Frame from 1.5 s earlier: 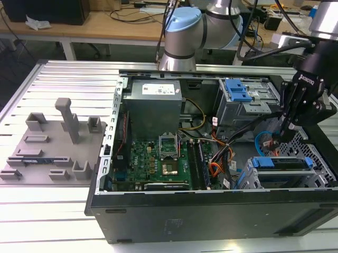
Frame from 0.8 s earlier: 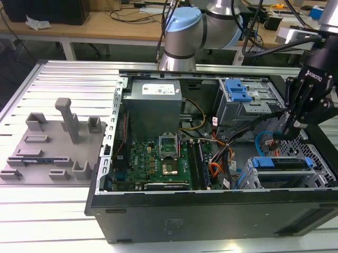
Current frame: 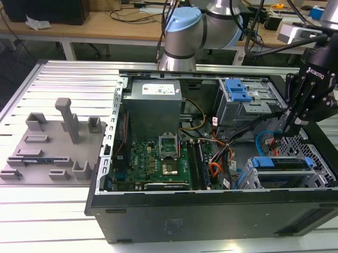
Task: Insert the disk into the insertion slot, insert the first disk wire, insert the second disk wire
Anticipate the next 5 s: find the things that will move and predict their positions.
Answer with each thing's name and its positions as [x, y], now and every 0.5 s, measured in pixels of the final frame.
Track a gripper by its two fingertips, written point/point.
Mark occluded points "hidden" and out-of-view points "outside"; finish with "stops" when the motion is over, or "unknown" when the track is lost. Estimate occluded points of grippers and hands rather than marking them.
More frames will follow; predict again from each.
orange and red disk power cable: [276, 144] [277, 144] [279, 144] [280, 145] [281, 145] [282, 146] stops
gripper: [289, 131]/[291, 133] [289, 131]/[291, 134] [293, 137]/[294, 139] [295, 138]/[297, 141] [297, 142]/[299, 144] [298, 143]/[300, 146] [298, 145]/[300, 147] [299, 147]/[301, 150] stops

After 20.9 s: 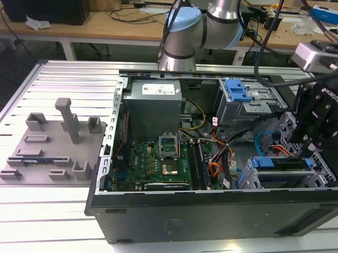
gripper: [295, 145]/[302, 156] [295, 139]/[304, 152] [295, 139]/[304, 152] [295, 139]/[304, 153] [295, 139]/[304, 153] [293, 137]/[302, 149] [289, 129]/[298, 141] [290, 127]/[299, 138] [283, 126]/[292, 136] [279, 128]/[289, 138] [279, 129]/[289, 140]

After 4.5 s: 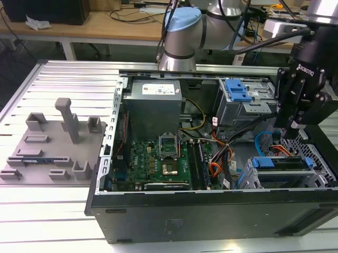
gripper: [279, 128]/[289, 138] [279, 129]/[289, 140] [279, 128]/[289, 137] [278, 127]/[289, 135] [276, 128]/[286, 137] [275, 130]/[285, 139] [275, 131]/[285, 140] [274, 132]/[284, 141] [276, 134]/[282, 139] stops

